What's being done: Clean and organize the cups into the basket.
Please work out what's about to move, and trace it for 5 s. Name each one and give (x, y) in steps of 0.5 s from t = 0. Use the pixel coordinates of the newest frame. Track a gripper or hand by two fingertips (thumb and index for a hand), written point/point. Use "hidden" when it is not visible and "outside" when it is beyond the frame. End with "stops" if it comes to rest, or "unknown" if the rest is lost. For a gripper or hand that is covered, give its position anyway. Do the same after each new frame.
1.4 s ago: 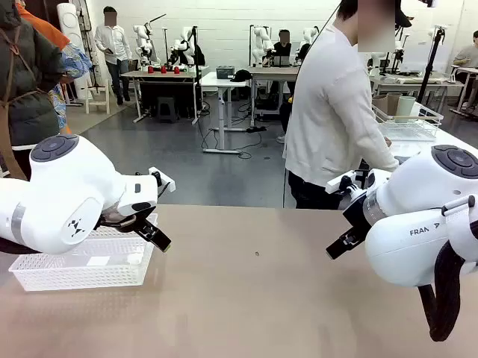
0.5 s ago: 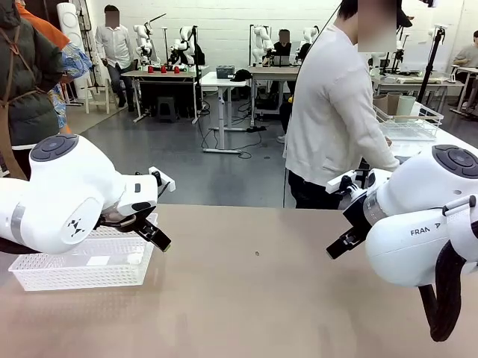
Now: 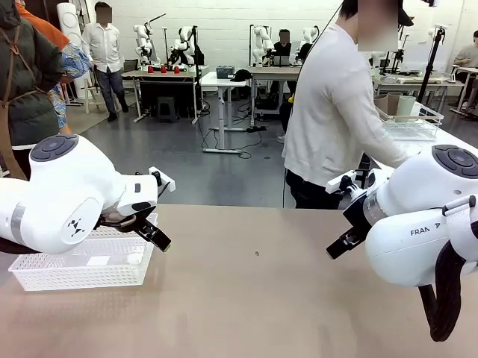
brown cup: (380, 107) hidden hidden hidden hidden (391, 87) (395, 88) (404, 93) (407, 99) (410, 106) (409, 104)
blue towel: (402, 160) (401, 140) (400, 121) (400, 101) (400, 107) (404, 104) (405, 102) (404, 111) (402, 119) (405, 123) (408, 121)
hand on the left: outside outside outside (420, 71)/(430, 63) outside (408, 107)/(415, 104) (405, 96)/(411, 94) (409, 98)/(416, 97) (411, 108)/(418, 108) (411, 114)/(419, 116) (411, 120)/(420, 122)
hand on the right: outside outside outside (398, 72)/(403, 66) outside (388, 79)/(397, 75) outside (403, 87)/(411, 82) (399, 91)/(407, 86) (398, 99)/(406, 95) (396, 100)/(403, 94)
robot's left gripper: (166, 247)/(143, 231) (167, 240)/(143, 223) (138, 217)/(114, 196) (105, 221)/(82, 194) (110, 222)/(88, 201) (83, 180)/(80, 191) (44, 143)/(51, 177) (20, 158)/(26, 193) outside outside outside
robot's right gripper: (356, 239)/(330, 256) (356, 236)/(331, 253) (396, 215)/(367, 235) (454, 243)/(426, 275) (451, 239)/(423, 269) (440, 224)/(428, 223) (477, 229)/outside outside outside outside outside

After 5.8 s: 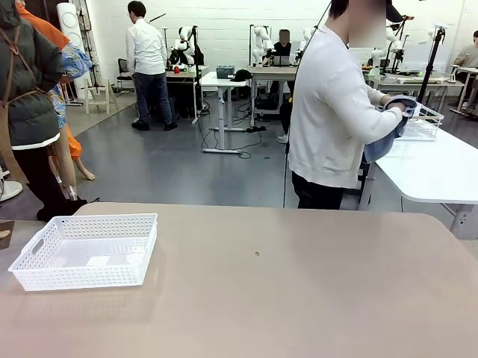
brown cup: (394, 110) (393, 117) (395, 117) (397, 110) (399, 103) (410, 108) (416, 117) (409, 158) (383, 225) (373, 252) (373, 252)
blue towel: (389, 128) (393, 136) (399, 134) (402, 123) (405, 111) (414, 123) (417, 161) stops
hand on the left: (400, 104)/(406, 107) (396, 114)/(402, 118) (396, 114)/(402, 118) (399, 110)/(405, 111) (401, 105)/(409, 104) (409, 117)/(414, 121) (425, 153)/(419, 165) (407, 166)/(412, 176) (371, 222)/(372, 247) (361, 222)/(357, 243) (408, 169)/(410, 177)
hand on the right: (391, 100)/(400, 99) (395, 103)/(402, 106) (397, 105)/(405, 109) outside outside outside (412, 110)/(411, 122) (412, 127)/(418, 134) (413, 142)/(423, 145) (408, 148)/(420, 149) (400, 144)/(411, 146)

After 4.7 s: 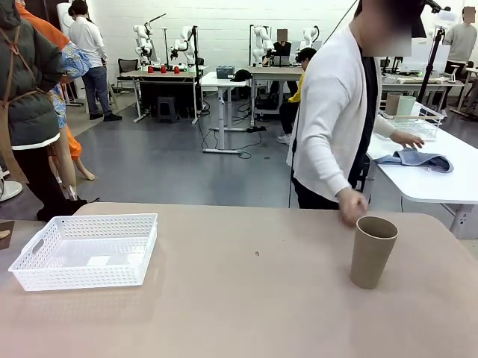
light green cup: (405, 109) (405, 109) (405, 109) (405, 109) (405, 109) (404, 108) (412, 101) (416, 99) (417, 99) (421, 108) (419, 109)
blue towel: (417, 161) (416, 160) (409, 151) (401, 135) (407, 120) (407, 117) (411, 116) (415, 116) (417, 116) (416, 121) (414, 122)
hand on the left: (364, 207)/(357, 222) (425, 153)/(429, 159) (428, 139)/(429, 146) (407, 134)/(413, 136) (406, 124)/(412, 124) (405, 120)/(411, 119) (407, 115)/(414, 112) (409, 114)/(417, 110) (411, 113)/(420, 110) (415, 121)/(425, 122) (414, 122)/(424, 123)
hand on the right: (405, 147)/(417, 149) (400, 141)/(409, 144) (402, 131)/(413, 133) (394, 117)/(410, 115) (393, 103)/(400, 97) (398, 97)/(404, 90) (397, 98)/(406, 91) (399, 99)/(410, 91) (404, 99)/(415, 91) (408, 101)/(420, 95) (407, 103)/(417, 97)
robot's left gripper: outside outside outside (21, 211)/outside (36, 213)/outside (37, 215)/outside (36, 215)/outside (32, 220)/outside (41, 233)/(6, 228) (44, 243)/(10, 237) (46, 248)/(14, 242)
robot's right gripper: outside outside outside (446, 252)/(460, 284) (413, 250)/(428, 278) (405, 248)/(419, 273) (406, 247)/(420, 273) (403, 244)/(417, 270) (393, 241)/(406, 265) (385, 242)/(398, 266) (377, 242)/(391, 266)

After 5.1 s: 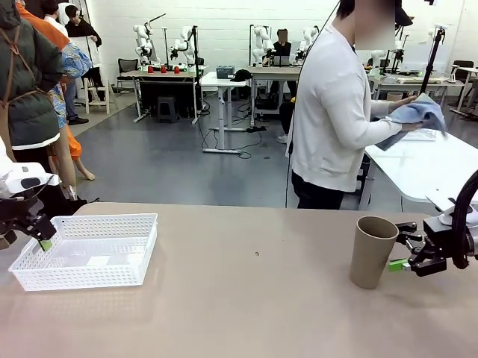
white plastic basket: (88, 252) (88, 252) (88, 252) (88, 252) (91, 253) (94, 253) (94, 258) (93, 260) (111, 261) (161, 256) (198, 253)
brown cup: (373, 252) (370, 254) (370, 254) (366, 251) (365, 250) (363, 249) (362, 248) (363, 248) (386, 228) (418, 193) (437, 161)
light green cup: (418, 109) (417, 110) (418, 108) (419, 108) (413, 111) (407, 114) (403, 119) stops
blue towel: (414, 122) (415, 125) (415, 125) (416, 125) (412, 128) (407, 131) (406, 137) (406, 140) (406, 145) (400, 143) (395, 141)
hand on the left: (414, 122)/(423, 123) (412, 122)/(421, 125) (412, 121)/(421, 122) (413, 122)/(422, 123) (410, 119)/(417, 122) (407, 117)/(413, 121) (406, 119)/(412, 123) (406, 121)/(411, 126) stops
hand on the right: (406, 103)/(417, 97) (405, 104)/(416, 99) (406, 104)/(416, 96) (406, 104)/(417, 97) (407, 105)/(417, 101) (408, 105)/(418, 105) (413, 108)/(426, 111) (402, 111)/(410, 113) (403, 115)/(412, 117) (399, 116)/(408, 118) (399, 114)/(407, 115)
robot's left gripper: (47, 248)/(14, 242) (49, 253)/(17, 247) (55, 257)/(24, 250) (56, 257)/(25, 250) (56, 259)/(25, 251) (50, 257)/(31, 252) (45, 256)/(36, 254) (41, 256)/(39, 255) (62, 258)/(60, 258) (110, 253)/(107, 253) (146, 249)/(144, 249)
robot's right gripper: (374, 243)/(388, 266) (365, 245)/(380, 269) (361, 247)/(374, 269) (354, 244)/(367, 266) (349, 245)/(361, 267) (347, 248)/(357, 266) (347, 249)/(355, 265) (349, 247)/(359, 266) (373, 225)/(382, 246) (405, 193)/(411, 214) (421, 160)/(427, 179)

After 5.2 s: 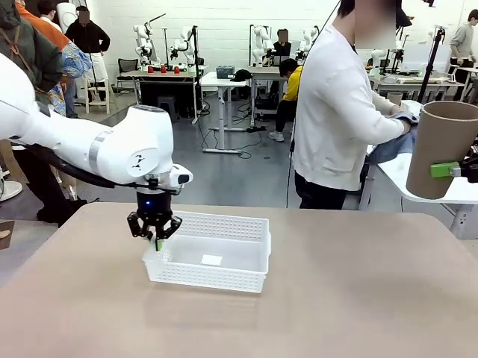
white plastic basket: (209, 252) (228, 252) stops
brown cup: (441, 150) (441, 153) (438, 153) (366, 149) (306, 162) (284, 190) (263, 217) (253, 234) (250, 243) (248, 242) (247, 241)
blue towel: (394, 139) (395, 142) (395, 146) (395, 148) (395, 149) (395, 149) (394, 149) hidden hidden hidden (421, 149)
hand on the left: (407, 122)/(411, 128) (408, 123)/(411, 129) (406, 124)/(409, 129) outside outside outside outside outside outside outside (427, 148)/(433, 159)
hand on the right: (399, 112)/(408, 113) (399, 112)/(407, 114) (401, 111)/(409, 113) outside outside outside outside outside outside outside (403, 123)/(411, 122)
robot's left gripper: (158, 248)/(156, 248) (174, 250)/(172, 250) stops
robot's right gripper: (424, 153)/(430, 171) (424, 156)/(430, 173) (425, 155)/(430, 172) (355, 150)/(362, 168) (278, 169)/(284, 185) (251, 196)/(257, 213) (256, 217)/(260, 234) (257, 238)/(261, 256) (254, 242)/(258, 262) (252, 236)/(256, 257) (283, 155)/(287, 177)

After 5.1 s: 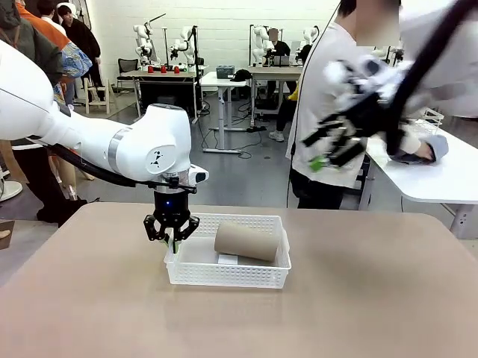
light green cup: hidden (412, 129) (388, 195) (380, 245) (380, 254) (380, 254) (380, 254) (380, 254) (380, 254) (378, 253) (375, 252)
blue towel: (421, 149) (423, 155) (423, 157) (423, 157) (423, 157) (425, 157) (423, 152) (420, 145) (417, 136) (416, 130) (416, 128)
hand on the left: (427, 148)/(433, 159) (419, 138)/(419, 147) (379, 197)/(381, 216) (365, 236)/(366, 265) (364, 227)/(351, 260) (409, 169)/(409, 180) (431, 141)/(432, 149) (429, 135)/(431, 142) (422, 131)/(427, 137) (417, 126)/(424, 131) (416, 122)/(423, 126)
hand on the right: (403, 123)/(411, 122) (400, 123)/(407, 121) (398, 141)/(410, 141) (397, 147)/(411, 147) (397, 147)/(411, 148) (400, 145)/(413, 146) outside outside outside outside outside
robot's right gripper: (304, 148)/(310, 170) (412, 188)/(423, 217) (430, 198)/(439, 228) (430, 198)/(439, 227) (430, 198)/(439, 227) (429, 198)/(439, 227) (417, 215)/(428, 243) (409, 246)/(427, 272) (397, 246)/(411, 271) (382, 243)/(394, 266) (374, 243)/(388, 266)

